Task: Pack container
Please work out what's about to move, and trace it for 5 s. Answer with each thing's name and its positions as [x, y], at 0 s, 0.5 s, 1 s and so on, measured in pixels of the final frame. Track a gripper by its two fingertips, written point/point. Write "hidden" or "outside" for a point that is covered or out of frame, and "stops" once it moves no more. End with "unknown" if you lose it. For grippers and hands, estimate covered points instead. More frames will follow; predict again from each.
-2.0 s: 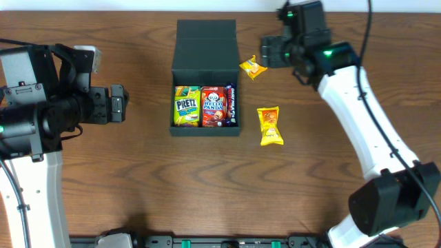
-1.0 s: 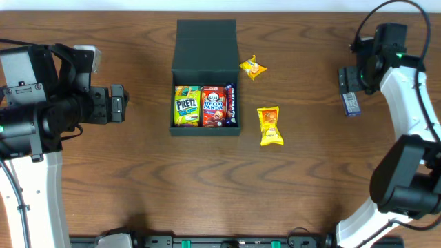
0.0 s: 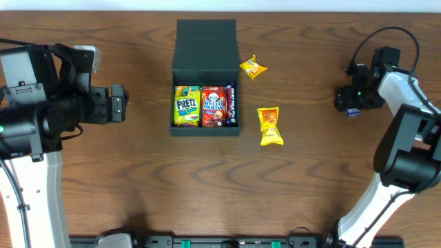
small blue carton: [350, 103] [349, 103] [338, 104] [271, 75] [234, 76] [228, 86] [229, 89] stops
right gripper: [338, 92]/[340, 110] [342, 95]/[343, 107] [333, 93]/[332, 105] [265, 66]/[266, 80] [227, 67]/[229, 81] [219, 74]/[222, 89] [219, 72]/[222, 90] [224, 67]/[228, 87] [241, 56]/[249, 75] [251, 55]/[261, 74] [247, 63]/[257, 81]

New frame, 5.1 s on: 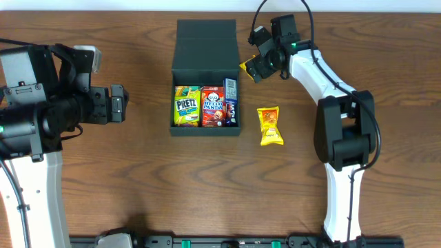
small yellow snack packet: [253, 68] [253, 68] [252, 66] [251, 64] [247, 46] [235, 36] [198, 68] [185, 85] [187, 87] stops
right gripper: [246, 64]/[256, 82] [243, 65]/[252, 83] [245, 64]/[253, 80] [246, 62]/[254, 76] [246, 46]/[253, 61] [237, 37]/[244, 51] [201, 66]/[209, 77] [188, 83]/[196, 93] [185, 89]/[201, 100] [196, 77]/[214, 90] [230, 64]/[247, 80]

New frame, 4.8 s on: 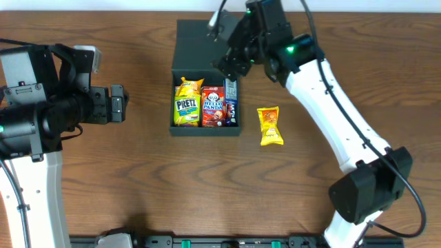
long yellow-orange snack packet: [270, 126] [270, 126] [270, 126] [270, 126] [270, 126] [277, 125] [275, 115] [253, 88] [203, 94] [193, 102] [187, 107]
right gripper: [214, 63]/[233, 79] [254, 65]/[267, 83] [257, 98]/[262, 117] [257, 109]/[261, 129] [263, 112]/[267, 130] [269, 116]/[271, 130] [266, 106]/[269, 121] [248, 80]/[250, 97] [199, 88]/[204, 106] [188, 93]/[193, 111] [181, 94]/[185, 115]

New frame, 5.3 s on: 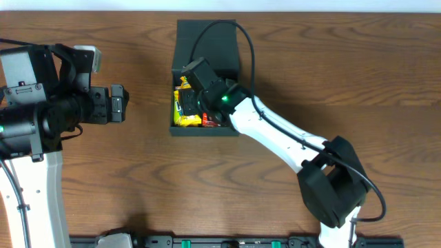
left gripper: [127, 94]/[124, 112] [127, 94]/[124, 112] [127, 93]/[124, 110] [127, 81]/[126, 92] [140, 56]/[140, 61] [147, 50]/[147, 53] [154, 50]/[153, 52] [170, 54]/[169, 56] [171, 51]/[171, 53] [171, 42]/[170, 44] [170, 33]/[170, 35]
right gripper: [180, 92]/[184, 115] [227, 54]/[229, 78] [275, 43]/[274, 61] [289, 45]/[287, 56] [282, 54]/[280, 60] [267, 56]/[267, 60] [253, 56]/[254, 58] [246, 57]/[247, 59] [239, 59]/[240, 62] [238, 54]/[238, 60] [237, 49]/[237, 57]

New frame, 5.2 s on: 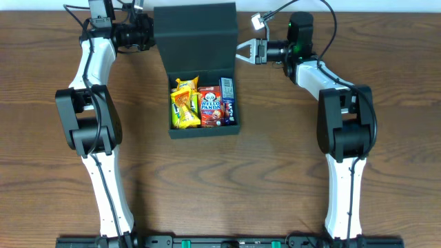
dark green box with hinged lid: [200, 71] [202, 92] [203, 104] stops
left gripper: [170, 29]/[170, 32] [171, 29]/[170, 31] [163, 34]/[163, 37] [144, 30]/[143, 33] [135, 24]/[134, 28] [142, 32]/[142, 39] [124, 92]/[124, 99] [89, 185]/[90, 191] [105, 207]/[114, 226] [128, 204]/[136, 234] [135, 200]/[140, 234]
right gripper: [236, 48]/[236, 56] [233, 45]/[233, 50] [240, 41]/[240, 44] [258, 21]/[259, 25] [267, 7]/[268, 13] [263, 15]/[264, 20] [258, 34]/[259, 39] [252, 60]/[254, 66] [286, 135]/[300, 164] [295, 192]/[316, 227] [289, 206]/[310, 238]

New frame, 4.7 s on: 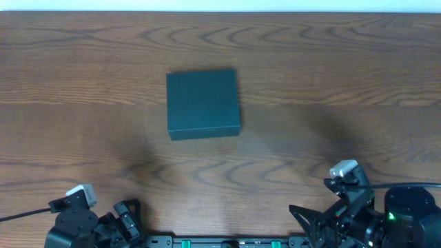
left gripper: [135, 200]/[140, 234] [133, 194]/[138, 227] [123, 165]/[133, 196] [119, 149]/[136, 180] [123, 154]/[140, 181] stops
right gripper: [289, 207]/[310, 238] [289, 206]/[310, 238] [289, 206]/[310, 238] [289, 206]/[310, 238] [289, 206]/[310, 238] [289, 206]/[310, 238] [289, 206]/[310, 237] [282, 201]/[303, 233] [269, 200]/[289, 229] [263, 199]/[283, 228] [263, 199]/[283, 228]

